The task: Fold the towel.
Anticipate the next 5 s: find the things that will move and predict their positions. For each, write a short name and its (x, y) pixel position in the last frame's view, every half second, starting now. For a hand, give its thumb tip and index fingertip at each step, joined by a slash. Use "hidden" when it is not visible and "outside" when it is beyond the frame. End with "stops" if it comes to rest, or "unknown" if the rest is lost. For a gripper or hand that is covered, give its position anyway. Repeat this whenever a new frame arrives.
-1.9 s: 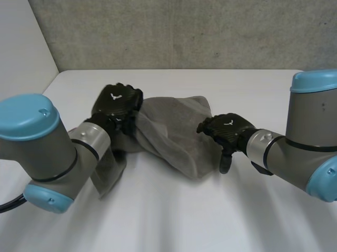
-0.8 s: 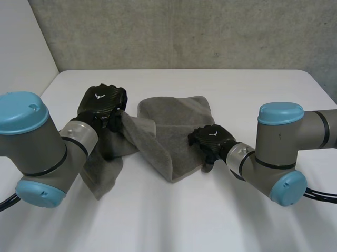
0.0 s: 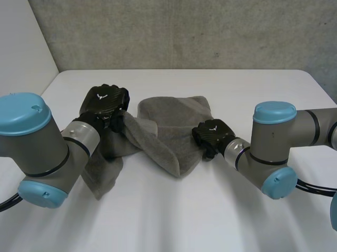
grey towel: (152, 139) (140, 120) (155, 83) (158, 135) (162, 149) (163, 150) (152, 145) (152, 117) (161, 73) (161, 74) (164, 106)
left hand: (120, 129)/(126, 111) (123, 92)/(127, 75) (88, 51)/(88, 31) (96, 147)/(101, 118) (125, 151)/(141, 119) (126, 156)/(142, 134) (125, 136)/(137, 116) outside outside (75, 69)/(77, 52) (71, 95)/(74, 81)
right hand: (208, 157)/(197, 144) (207, 109)/(198, 94) (207, 71)/(191, 52) (206, 151)/(184, 133) (203, 189)/(179, 169) (203, 194)/(180, 175) (210, 165)/(190, 146) outside outside (211, 99)/(196, 79) (219, 130)/(206, 111)

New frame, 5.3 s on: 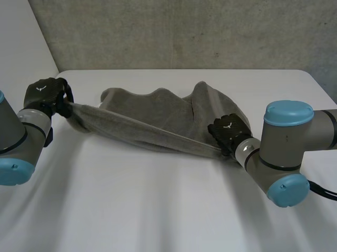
grey towel: (168, 121) (172, 112) (176, 102) (196, 119) (176, 50) (171, 104) (183, 129) (190, 137) (189, 129) (187, 133) (187, 134)
left hand: (68, 115)/(72, 102) (64, 108)/(68, 95) (60, 102)/(64, 88) (65, 96)/(72, 80) outside (83, 102)/(90, 88) (85, 120)/(93, 106) (90, 123)/(98, 110) (100, 115)/(107, 91) (102, 123)/(111, 78) (96, 129)/(104, 83)
right hand: (225, 153)/(213, 135) (256, 124)/(243, 105) (286, 94)/(273, 75) (313, 90)/(293, 71) outside (265, 109)/(251, 91) (280, 135)/(261, 116) (283, 134)/(266, 115) (274, 114)/(262, 88) (275, 134)/(261, 96) (288, 150)/(273, 119)

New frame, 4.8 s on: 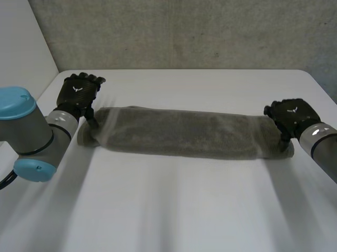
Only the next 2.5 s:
grey towel: (187, 133) (187, 134) (224, 139) (192, 138) (194, 139) (196, 140)
left hand: (96, 127)/(104, 80) (97, 133)/(105, 86) (97, 123)/(104, 75) (113, 126)/(124, 76) (144, 137)/(163, 92) (149, 140)/(168, 91)
right hand: (282, 150)/(265, 113) (298, 149)/(285, 129) (315, 98)/(304, 80) (153, 150)/(141, 138) (220, 163)/(207, 142) (244, 146)/(230, 123)

